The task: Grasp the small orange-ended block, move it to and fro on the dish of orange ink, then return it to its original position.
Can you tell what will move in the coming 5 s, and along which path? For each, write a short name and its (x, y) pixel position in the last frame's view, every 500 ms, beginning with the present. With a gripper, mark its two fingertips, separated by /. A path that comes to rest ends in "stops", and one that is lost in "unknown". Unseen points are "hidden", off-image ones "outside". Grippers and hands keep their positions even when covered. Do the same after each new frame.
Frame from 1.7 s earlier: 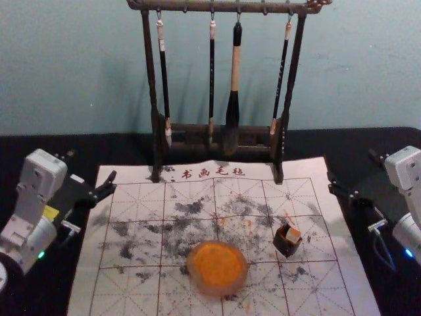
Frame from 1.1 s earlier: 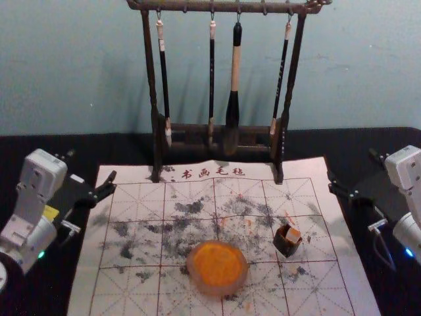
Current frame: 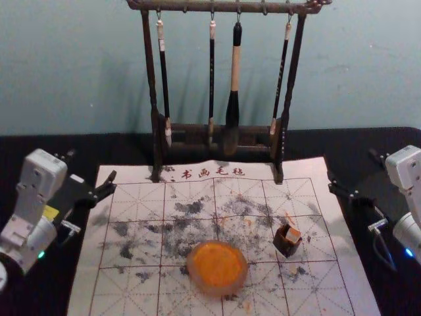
robot's right gripper: (331, 171)/(369, 151) (329, 169)/(367, 146) (309, 199)/(340, 166) (293, 240)/(317, 202) (285, 247)/(307, 212) (284, 248)/(306, 214) (284, 249)/(306, 215) (286, 244)/(303, 218) (292, 236)/(299, 226) (296, 233)/(298, 230) (296, 233)/(298, 230)

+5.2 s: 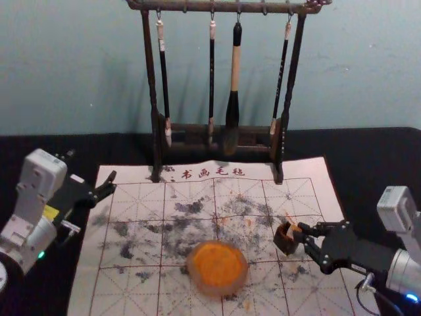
small orange-ended block: (292, 234) (295, 203) (263, 223) (237, 246) (225, 263) (219, 265) (216, 262) (219, 254) (230, 257) (230, 269) (221, 275)
robot's right gripper: (297, 229)/(300, 226) (304, 197)/(307, 194) (272, 210)/(274, 206) (242, 241)/(244, 237) (231, 261)/(233, 256) (225, 260)/(226, 256) (221, 256)/(223, 252) (224, 248)/(226, 243) (237, 248)/(239, 244) (237, 263)/(238, 258) (225, 271)/(226, 266)

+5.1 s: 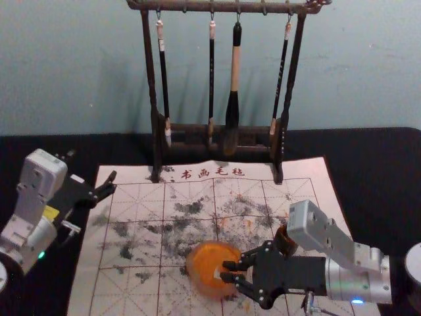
small orange-ended block: (218, 276) (212, 272) (218, 257) (231, 253) (232, 265) (224, 267) (221, 259) (226, 254) (230, 262) (225, 268) (222, 263)
robot's right gripper: (223, 272)/(224, 267) (217, 266)/(218, 261) (220, 249)/(222, 244) (237, 246)/(238, 241) (237, 258)/(238, 253) (228, 264)/(230, 259) (223, 253)/(224, 249) (231, 243)/(232, 239) (236, 256)/(237, 251) (227, 262)/(228, 257) (223, 254)/(224, 249)

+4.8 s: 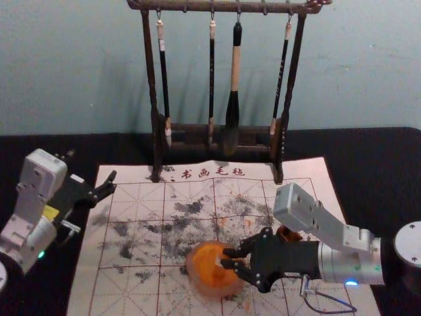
small orange-ended block: (220, 266) (225, 258) (230, 251) (240, 233) (271, 209) (289, 208) (294, 216) (293, 224) (292, 229) (291, 232) (290, 234)
robot's right gripper: (223, 259)/(225, 254) (225, 248)/(226, 243) (233, 246)/(234, 241) (240, 233)/(242, 228) (274, 201)/(276, 197) (298, 200)/(300, 196) (299, 209)/(302, 206) (299, 217)/(302, 214) (295, 225)/(298, 222) (294, 229)/(296, 226) (293, 230)/(296, 226)

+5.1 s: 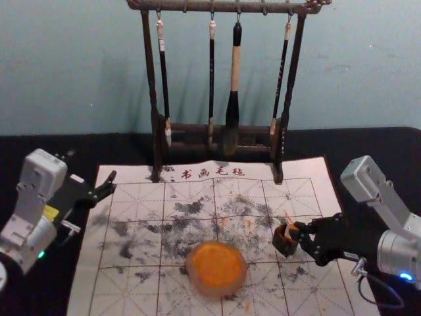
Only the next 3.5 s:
robot's right gripper: (293, 230)/(296, 226) (291, 231)/(296, 224) (284, 239)/(300, 217) (281, 243)/(304, 211) (303, 175)/(337, 151) (331, 186)/(370, 173) (334, 197)/(373, 185) (334, 197)/(372, 185)

